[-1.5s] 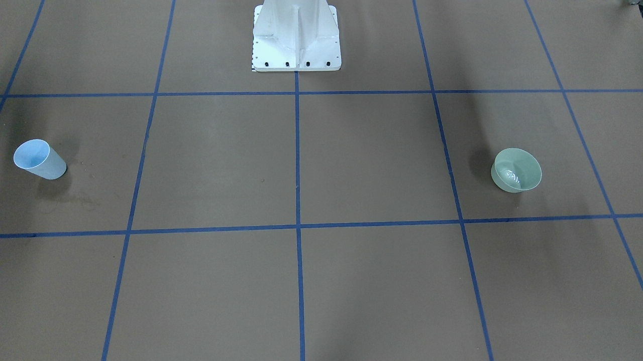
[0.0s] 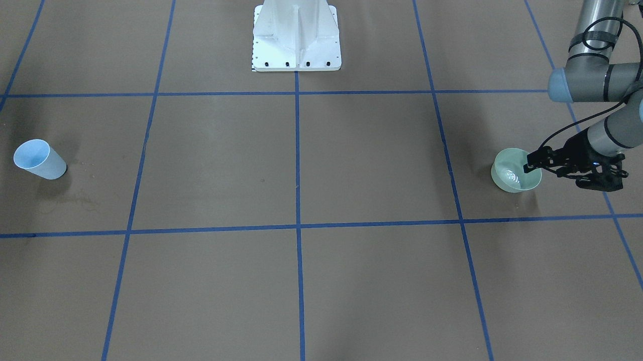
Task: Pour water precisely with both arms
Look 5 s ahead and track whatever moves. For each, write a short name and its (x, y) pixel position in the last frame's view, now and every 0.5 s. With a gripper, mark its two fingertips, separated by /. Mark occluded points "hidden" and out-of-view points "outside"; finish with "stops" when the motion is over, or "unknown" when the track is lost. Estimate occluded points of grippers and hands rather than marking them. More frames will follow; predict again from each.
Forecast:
pale green bowl: (516, 170) (495, 174) (473, 178) (402, 171) (317, 160) (300, 166) (298, 175) (297, 180) stops
robot's left gripper: (556, 174)/(525, 170) (536, 173)/(520, 170) (504, 179)/(503, 179) (400, 156)/(399, 156) (330, 151)/(329, 151) (320, 168)/(319, 168) (319, 172)/(318, 172) (319, 173)/(318, 173) (323, 172)/(308, 174) (345, 166)/(323, 169) (394, 155)/(369, 160)
robot's right gripper: outside outside outside outside outside outside outside outside outside outside (1, 129)/outside

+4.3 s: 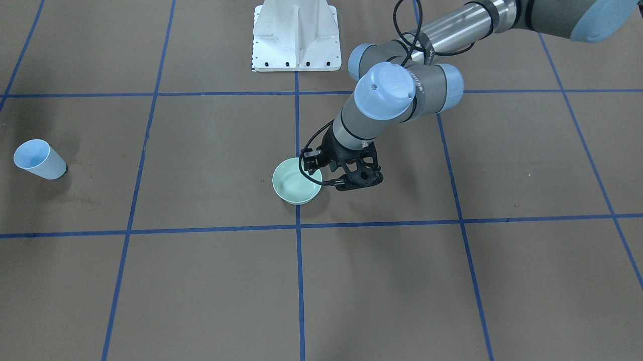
light blue cup: (40, 159) (40, 159) (40, 159) (40, 159) (40, 159) (40, 159) (40, 161) (39, 163) (39, 163) (39, 163) (62, 168)
robot's left gripper: (328, 169)/(310, 172) (383, 157)/(358, 161) (400, 156)/(376, 162) (403, 157)/(379, 163) stops
robot's right gripper: outside outside (4, 119)/outside (14, 121)/outside (32, 129)/outside (48, 136)/(13, 156) (52, 145)/(17, 165) (55, 154)/(21, 174) (56, 155)/(22, 176) (59, 157)/(25, 177) (61, 159)/(35, 176)

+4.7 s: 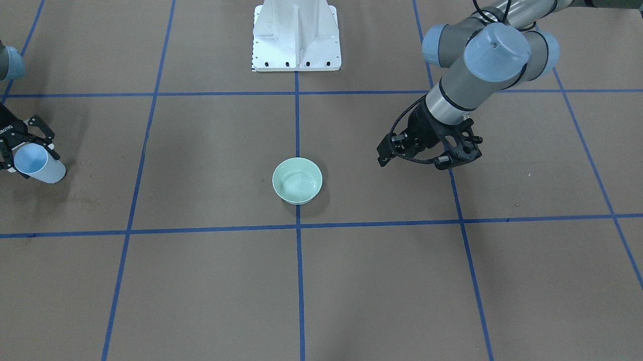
light blue cup: (39, 163) (81, 171) (122, 179) (166, 182) (219, 169) (260, 159) (265, 162) (269, 165) (265, 166) (260, 163) (255, 160)
robot's left gripper: (406, 157)/(381, 163) (406, 157)/(381, 163) (414, 160)/(389, 165) (463, 166)/(430, 165) (494, 168)/(460, 167) (499, 167)/(466, 166) (501, 166)/(468, 166) stops
robot's right gripper: (59, 159)/(29, 177) (69, 163)/(44, 179) (109, 183)/(81, 199) (191, 182)/(165, 196) (257, 163)/(233, 175) (271, 158)/(253, 169) (274, 165)/(263, 177) (276, 163)/(271, 175) (270, 166)/(269, 177) (263, 160)/(264, 171) (259, 159)/(261, 171)

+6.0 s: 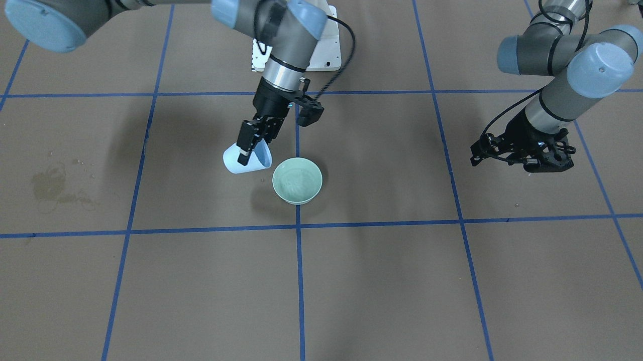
light blue cup: (247, 156) (166, 156) (84, 156) (38, 161) (26, 170) (27, 176) (30, 178) stops
robot's left gripper: (506, 163)/(473, 163) (504, 161)/(470, 161) (503, 159)/(470, 159) (501, 157)/(468, 157) (499, 154)/(466, 155) (499, 154)/(466, 154) (499, 153)/(466, 153) (499, 153)/(466, 154) (497, 154)/(464, 156) (453, 164)/(420, 167) (386, 168)/(353, 173)
robot's right gripper: (257, 156)/(243, 164) (199, 164)/(172, 172) (104, 160)/(74, 169) (43, 164)/(11, 170) (38, 173)/(10, 177) (43, 182)/(14, 185) (50, 180)/(14, 184) (53, 178)/(14, 182) (47, 174)/(8, 178) (25, 164)/outside outside

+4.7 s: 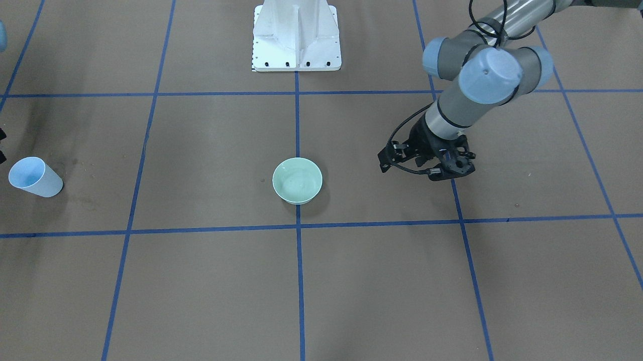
pale green bowl: (297, 180) (297, 180) (297, 180) (313, 179) (344, 175) (376, 171) (430, 165) (493, 157) (529, 156) (533, 160) (533, 160)
robot's left gripper: (417, 165)/(385, 169) (364, 172)/(331, 176) (343, 167)/(312, 170) (333, 171)/(308, 173) (320, 175)/(319, 175) (367, 176)/(367, 176) (490, 156)/(490, 156) (538, 150)/(538, 150) (550, 155)/(550, 155) (581, 154)/(561, 153) outside/(610, 134)
robot's right gripper: (2, 163)/outside outside outside outside outside outside outside outside stops

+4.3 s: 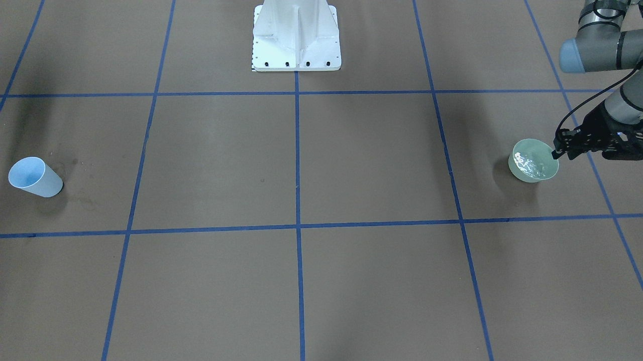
robot's left gripper: (565, 157)/(554, 157) (620, 145)/(585, 140) outside outside outside outside outside outside outside outside outside

